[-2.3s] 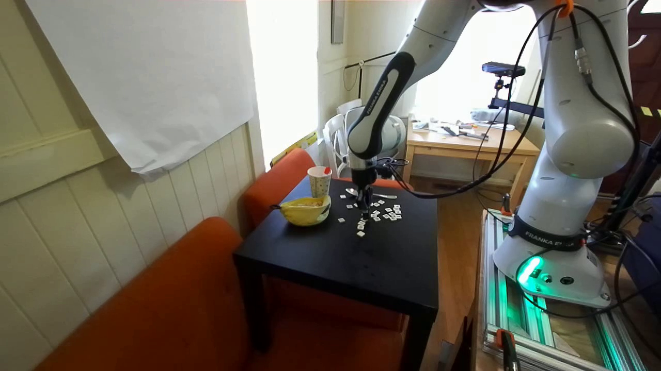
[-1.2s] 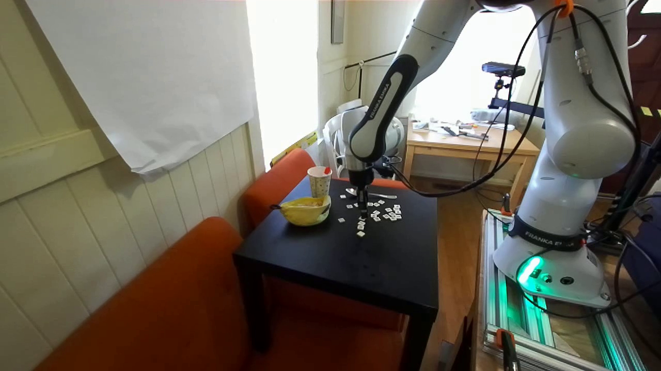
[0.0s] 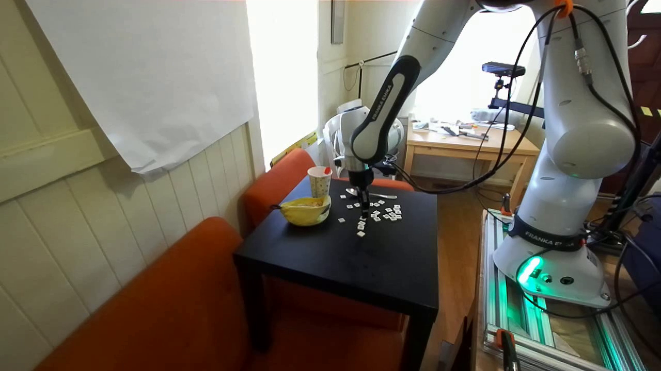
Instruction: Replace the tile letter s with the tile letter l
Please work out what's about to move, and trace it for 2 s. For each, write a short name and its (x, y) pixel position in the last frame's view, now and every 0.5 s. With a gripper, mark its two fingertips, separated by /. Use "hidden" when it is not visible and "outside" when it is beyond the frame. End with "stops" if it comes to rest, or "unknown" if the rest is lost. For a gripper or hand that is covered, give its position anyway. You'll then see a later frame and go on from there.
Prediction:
gripper: (365, 216)/(365, 216) (365, 216)/(365, 216) (364, 209)/(364, 209) (371, 199)/(371, 199) (378, 192)/(379, 196)

